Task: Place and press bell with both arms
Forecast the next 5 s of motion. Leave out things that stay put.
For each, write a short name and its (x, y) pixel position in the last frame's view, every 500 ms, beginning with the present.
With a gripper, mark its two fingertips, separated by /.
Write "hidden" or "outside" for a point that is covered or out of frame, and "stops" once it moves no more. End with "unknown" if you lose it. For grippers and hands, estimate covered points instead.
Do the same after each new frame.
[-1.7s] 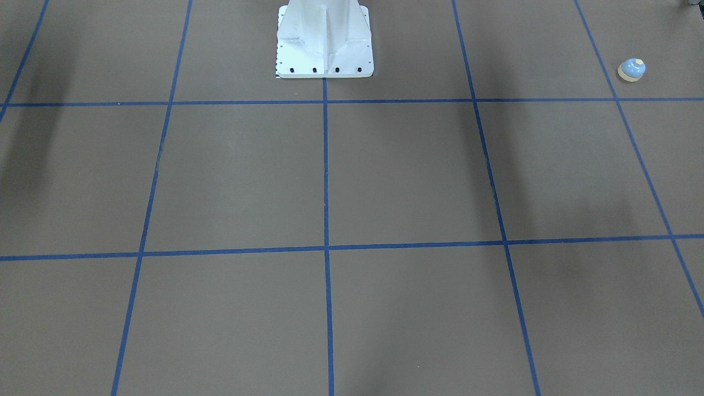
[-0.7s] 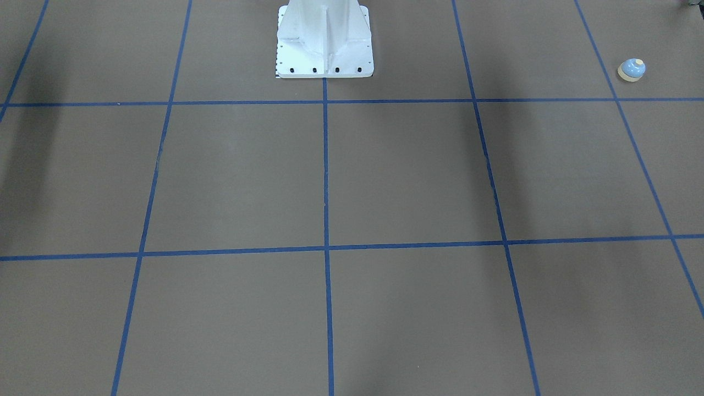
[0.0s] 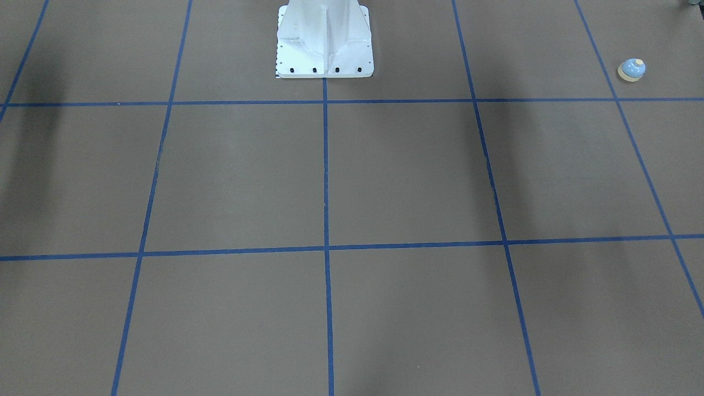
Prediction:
right gripper: outside outside (639, 76)/(663, 75) (633, 73)/(657, 74) (626, 69)/(649, 73) (622, 68)/(646, 73) stops

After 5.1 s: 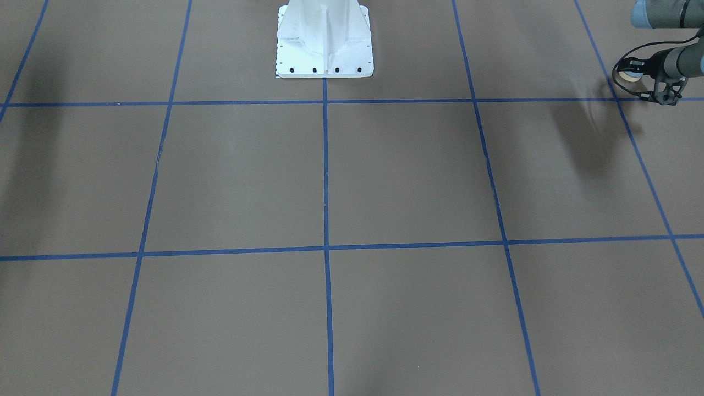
small blue bell: (631, 69) (626, 65) (620, 61) (557, 104) (485, 154) (441, 177) hidden hidden hidden hidden hidden
right gripper: (619, 69)/(641, 73) (613, 65)/(636, 68) (607, 60)/(631, 64) (542, 104)/(569, 107) (469, 156)/(499, 157) (395, 189)/(427, 190) (333, 209)/(365, 210) (319, 213)/(353, 213) (313, 214)/(349, 215) (330, 215)/(369, 216) (441, 210)/(485, 216)

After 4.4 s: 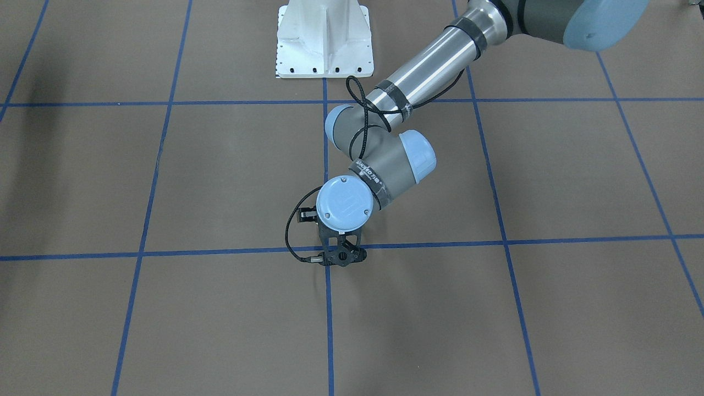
left gripper: outside outside outside (110, 157)/(61, 171) (231, 157)/(178, 165) (268, 174)/(233, 179) (305, 191)/(287, 193) (330, 203)/(324, 203) stops
right gripper: (308, 216)/(345, 216) (418, 211)/(462, 216) (529, 207)/(579, 216) (603, 204)/(657, 216) outside outside outside outside outside outside outside

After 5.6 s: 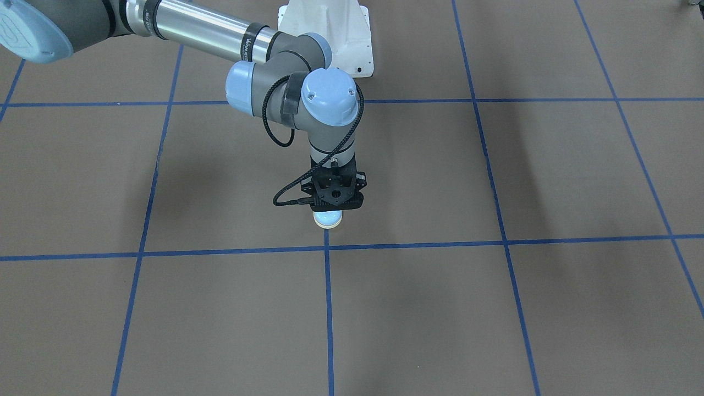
left gripper: (336, 204)/(329, 204) (273, 212)/(244, 213) (210, 221)/(159, 222) outside outside outside outside outside outside outside outside

